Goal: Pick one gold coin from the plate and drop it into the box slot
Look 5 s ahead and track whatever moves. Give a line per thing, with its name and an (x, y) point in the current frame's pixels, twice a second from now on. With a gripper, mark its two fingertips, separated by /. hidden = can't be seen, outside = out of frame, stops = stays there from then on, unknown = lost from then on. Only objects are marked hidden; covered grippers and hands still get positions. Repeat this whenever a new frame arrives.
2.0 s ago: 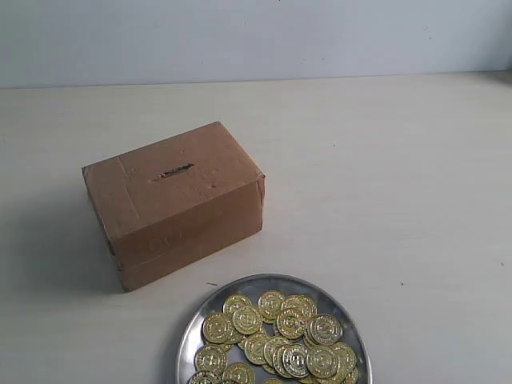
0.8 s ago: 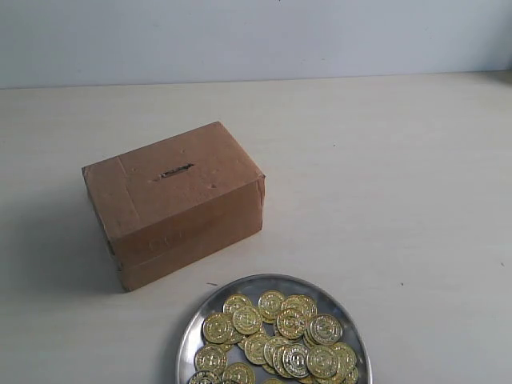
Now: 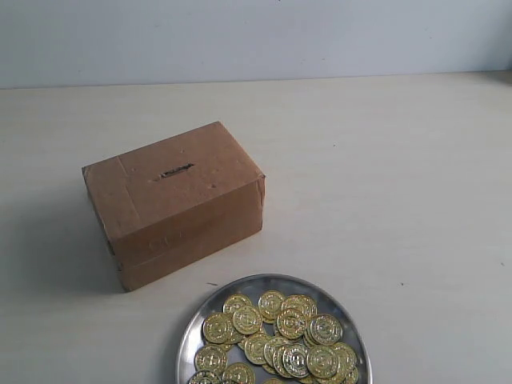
robot's right gripper: outside outside outside (413, 171)/(413, 170) (344, 284)/(344, 284) (320, 358)/(320, 358) outside/(260, 359) outside outside outside outside

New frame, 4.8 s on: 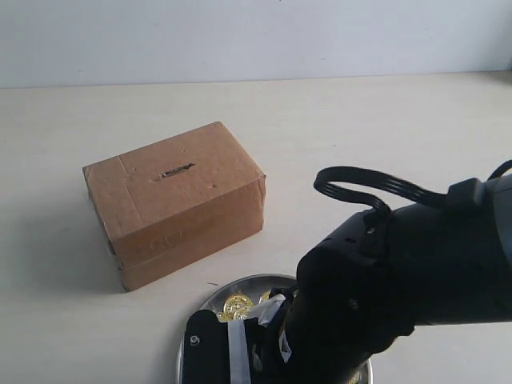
gold coin: hidden hidden hidden hidden hidden hidden hidden (253, 374) (251, 370) (248, 365) (247, 359)
robot's right gripper: outside outside outside outside outside outside outside outside/(257, 380) outside/(256, 356) outside/(250, 349) outside/(248, 347)

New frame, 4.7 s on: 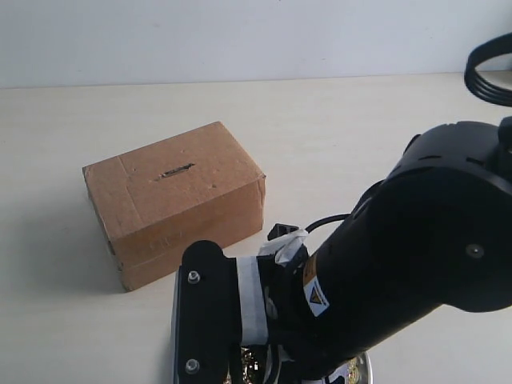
gold coin: (247, 363) (246, 356) (246, 349) (228, 318) (216, 301) (214, 298) (210, 290) (207, 283) (206, 280) (197, 249) (177, 172)
robot's left gripper: outside outside (18, 276)/(25, 258) (112, 320)/(122, 309) (165, 312)/(177, 301) (178, 296)/(196, 286) (178, 296)/(196, 286) (193, 293)/(211, 288) (197, 287)/(206, 284) (202, 283)/(203, 282) (205, 242)/(206, 243)
robot's right gripper: outside/(250, 349) outside/(245, 342) outside/(240, 331) (214, 356)/(217, 302) (199, 338)/(204, 285) (197, 336)/(203, 283) (188, 324)/(197, 272) (184, 320)/(194, 268) (184, 319)/(194, 268) (183, 319)/(194, 267) (225, 281)/(230, 253)

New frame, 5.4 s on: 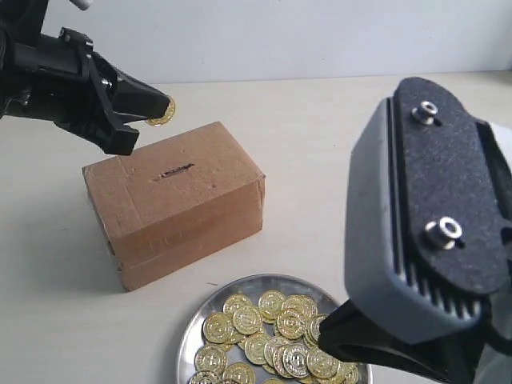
gold coin: (160, 110) (173, 141) (174, 149) hidden hidden hidden hidden hidden hidden hidden hidden
robot's left gripper: (172, 108)/(173, 109) (187, 145)/(188, 146) (187, 159)/(188, 160) (179, 154)/(197, 178) (119, 31)/(120, 31) outside outside outside outside outside outside
robot's right gripper: (328, 347)/(329, 347) outside outside outside (276, 186)/(277, 186) (330, 138)/(331, 138) outside outside outside outside outside

